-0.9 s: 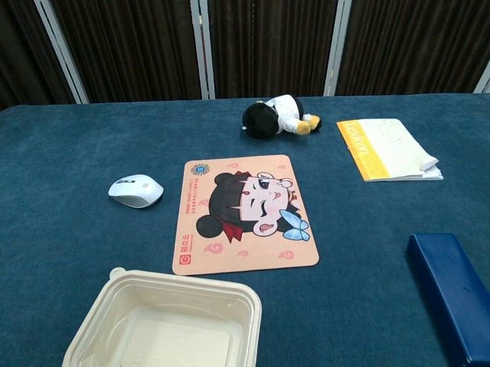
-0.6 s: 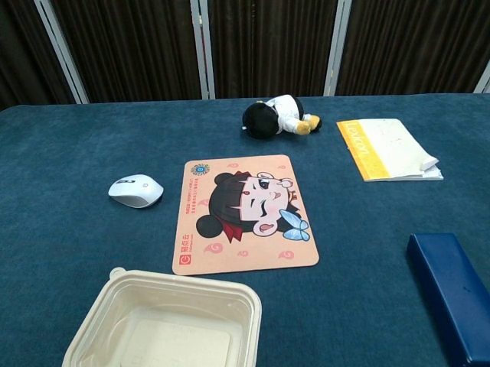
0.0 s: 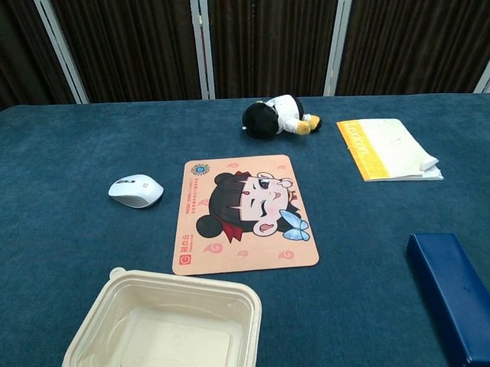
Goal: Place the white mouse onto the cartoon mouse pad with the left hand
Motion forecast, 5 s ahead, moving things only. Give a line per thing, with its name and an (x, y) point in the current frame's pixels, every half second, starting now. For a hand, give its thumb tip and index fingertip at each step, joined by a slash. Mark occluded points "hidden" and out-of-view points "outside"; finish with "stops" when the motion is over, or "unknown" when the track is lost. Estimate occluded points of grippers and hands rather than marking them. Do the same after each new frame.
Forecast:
white computer mouse: (136, 191) (136, 191) (136, 191) (136, 191) (136, 191) (136, 191) (136, 191) (146, 180) (194, 155) (232, 180) (240, 192)
silver five-fingered robot hand: outside outside (0, 124)/(23, 89) (39, 150)/(75, 116) (86, 179)/(125, 147) (114, 196)/(152, 165) (122, 204)/(150, 181) (131, 193)/(161, 172) (177, 165)/(212, 150) (213, 182)/(248, 174) (220, 189)/(261, 184)

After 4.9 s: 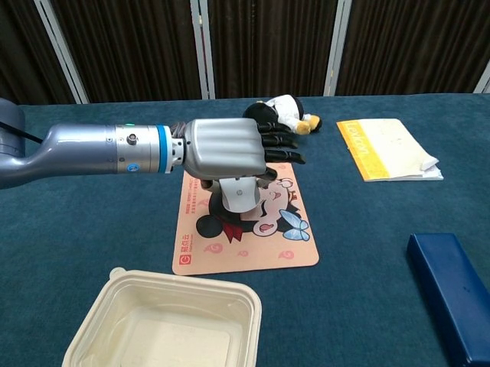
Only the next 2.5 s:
white computer mouse: (239, 190) (242, 197) (245, 203) stops
silver five-fingered robot hand: (219, 188)/(256, 184) (222, 194)/(281, 185) (217, 190)/(293, 173) (165, 153)/(240, 110) (83, 141)/(148, 60) outside

